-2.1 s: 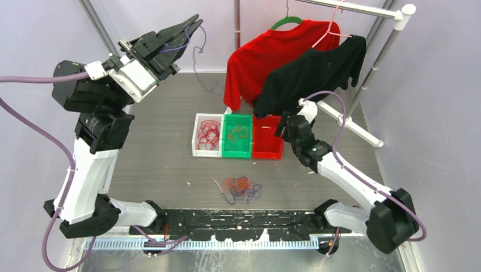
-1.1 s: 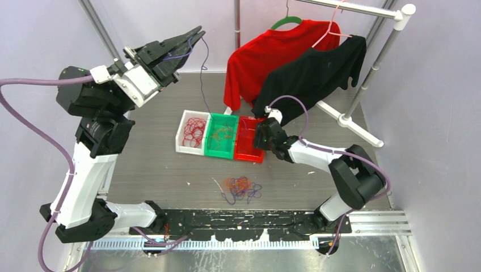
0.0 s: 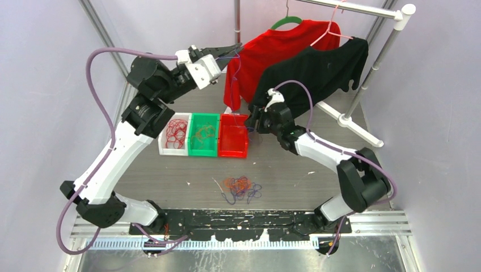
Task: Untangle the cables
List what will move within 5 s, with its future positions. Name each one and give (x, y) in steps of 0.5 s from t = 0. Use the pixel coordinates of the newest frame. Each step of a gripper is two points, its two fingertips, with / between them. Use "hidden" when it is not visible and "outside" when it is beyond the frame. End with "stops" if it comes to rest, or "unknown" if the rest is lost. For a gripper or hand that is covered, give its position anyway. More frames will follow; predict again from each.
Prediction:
purple cable: (234, 94) (237, 96) (236, 89) (234, 89) (237, 106) (239, 116) (245, 110) (248, 107) (247, 105) (240, 107) (235, 116)
robot's left gripper: (242, 45)/(243, 46) (254, 47)/(254, 48) (251, 35)/(251, 36) (247, 36)/(248, 37) (251, 60)/(252, 61) (252, 82)/(252, 82) (263, 81)/(264, 81) (267, 86)/(267, 87) (265, 84)/(265, 85) (252, 79)/(253, 80) (238, 93)/(239, 94)
robot's right gripper: (244, 123)/(257, 123) (251, 129)/(264, 130) (255, 129)/(268, 129) (259, 131)/(271, 131) (261, 131)/(274, 132) (266, 131)/(278, 132) (260, 137)/(273, 136) (237, 127)/(250, 124) (217, 122)/(229, 120) (231, 126)/(234, 125) (228, 129)/(238, 128)

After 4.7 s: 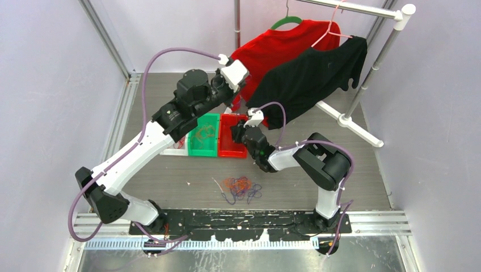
purple cable: (237, 109) (233, 120) (236, 118) (242, 111) (245, 108) (243, 113) (236, 126) (235, 134) stops
robot's left gripper: (245, 82)/(245, 83) (234, 91)/(235, 91) (238, 96)/(238, 97) (253, 96)/(254, 96) (257, 97)/(258, 97) (256, 98)/(257, 99) (241, 117)/(241, 118) (234, 126)/(234, 127) (230, 128)/(234, 132) (229, 124)/(240, 136) (222, 116)/(234, 129)
robot's right gripper: (231, 127)/(235, 126) (231, 132)/(242, 130) (247, 142)/(260, 139) (252, 138)/(265, 137) (258, 136)/(271, 135) stops

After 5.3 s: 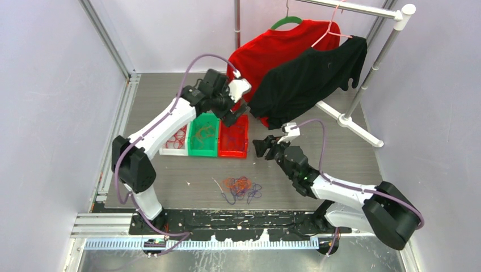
robot's left gripper: (222, 105)/(235, 121) (170, 94)/(189, 102) (163, 109)/(182, 117) (158, 110)/(177, 119) (157, 111)/(176, 121) (155, 111)/(174, 122) (156, 118)/(175, 128) (157, 123)/(176, 133) stops
robot's right gripper: (254, 140)/(266, 139) (245, 146)/(252, 145) (245, 141)/(245, 141) (230, 130)/(230, 130) (229, 133)/(230, 132) (224, 124)/(235, 118) (240, 137)/(261, 133) (249, 184)/(260, 179) (256, 186)/(262, 183) stops

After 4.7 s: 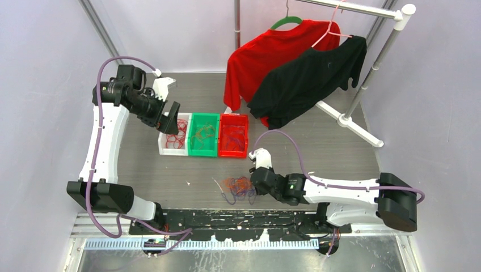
purple cable: (248, 190) (243, 179) (237, 171) (230, 168) (227, 167) (233, 165) (253, 158) (275, 150) (264, 142) (240, 137) (236, 135)
purple cable: (238, 192) (236, 188) (233, 184) (224, 180) (220, 176) (225, 174) (220, 172) (215, 173) (213, 176) stops
orange cable bundle: (238, 185) (238, 184) (237, 182) (229, 181) (224, 183) (232, 185) (227, 181) (223, 179) stops
robot's left gripper: (160, 123)/(178, 132) (161, 123)/(179, 132) (186, 143)/(197, 160) (208, 143)/(215, 161) (218, 147)/(221, 159) (215, 148)/(215, 149) (209, 144)/(210, 144) (202, 158)/(203, 158) (202, 164)/(202, 164) stops
robot's right gripper: (255, 183)/(260, 180) (258, 181)/(258, 181) (240, 152)/(240, 152) (224, 147)/(224, 146) (221, 146)/(221, 146) (224, 146)/(224, 146) (253, 145)/(254, 145) (280, 128)/(280, 128) (266, 123)/(267, 123) (245, 110)/(245, 110) (235, 113)/(235, 113)

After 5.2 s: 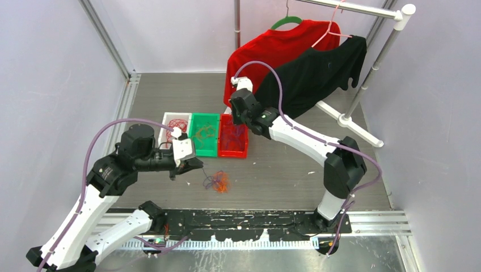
purple cable: (211, 180) (211, 179) (213, 178) (215, 175) (216, 167) (218, 158) (219, 142) (207, 107) (190, 107) (188, 109) (188, 112)
orange cable bundle: (220, 182) (220, 182) (218, 185) (218, 188) (224, 182) (226, 185) (238, 193) (229, 154) (203, 150) (206, 163) (208, 170)
robot's left gripper: (204, 164)/(204, 165) (205, 162)/(205, 162) (207, 155)/(207, 156) (209, 149)/(210, 150) (211, 144)/(211, 145) (210, 130)/(210, 131) (202, 101)/(202, 102) (174, 43)/(175, 45) (170, 43)/(171, 44) (168, 46)/(169, 47) (173, 57)/(174, 59)
robot's right gripper: (235, 114)/(235, 114) (236, 128)/(237, 128) (232, 125)/(243, 122) (230, 180)/(241, 167) (198, 167)/(207, 153) (211, 175)/(218, 167) (226, 186)/(235, 178) (228, 186)/(237, 177) (223, 180)/(236, 169) (206, 172)/(218, 158) (212, 169)/(224, 156)

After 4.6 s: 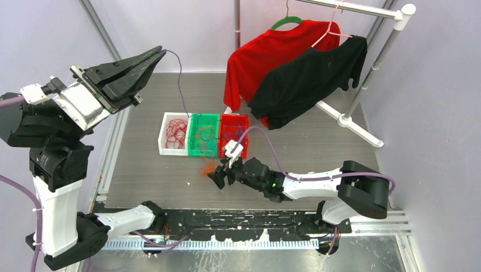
purple cable: (188, 110) (188, 113) (189, 116) (193, 118) (196, 114) (205, 110) (213, 106) (233, 105) (233, 108) (235, 119) (238, 131)
orange cable bundle: (208, 168) (208, 170) (212, 174) (230, 180) (243, 186) (249, 187) (254, 187) stops
robot's left gripper: (167, 46)/(168, 47) (176, 58)/(177, 59) (171, 58)/(172, 60) (171, 60)/(172, 61) (191, 56)/(192, 57) (202, 54)/(203, 55) (207, 54)/(208, 55) (218, 54)/(219, 55) (233, 61)/(234, 62) (237, 78)/(237, 78) (240, 100)/(241, 100)
robot's right gripper: (208, 174)/(220, 161) (205, 166)/(217, 155) (211, 168)/(216, 165) (231, 180)/(231, 180) (246, 187)/(246, 187) (255, 191)/(255, 190) (264, 189)/(264, 189) (250, 187)/(260, 183) (250, 181)/(262, 175) (260, 176)/(272, 172) (269, 173)/(281, 170)

